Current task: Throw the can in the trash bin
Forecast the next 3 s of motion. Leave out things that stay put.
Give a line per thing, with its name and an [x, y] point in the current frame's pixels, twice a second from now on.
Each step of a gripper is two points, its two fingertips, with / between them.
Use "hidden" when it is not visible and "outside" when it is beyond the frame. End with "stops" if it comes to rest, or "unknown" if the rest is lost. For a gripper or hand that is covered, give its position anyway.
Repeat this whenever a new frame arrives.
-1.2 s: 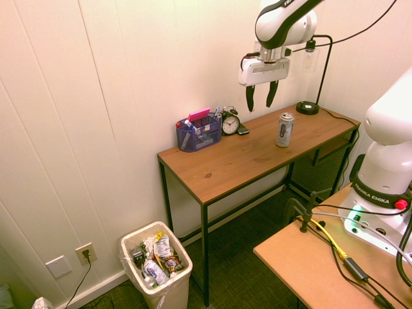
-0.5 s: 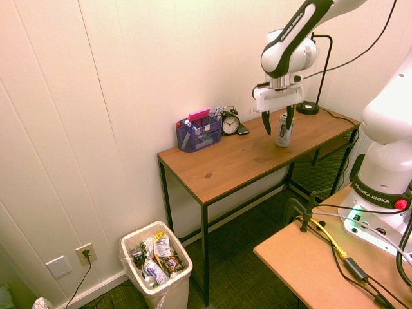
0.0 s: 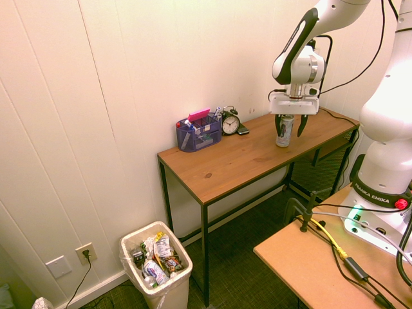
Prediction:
silver drink can: [285, 130] [284, 130] [282, 130] [270, 119] [239, 88] [200, 81] [151, 99]
robot gripper: [279, 136]/[299, 136] [274, 133]/[292, 134] [273, 134]/[287, 134] [264, 124]/[275, 125] [232, 95]/[245, 96] [193, 89]/[208, 89] [145, 110]/[161, 107]

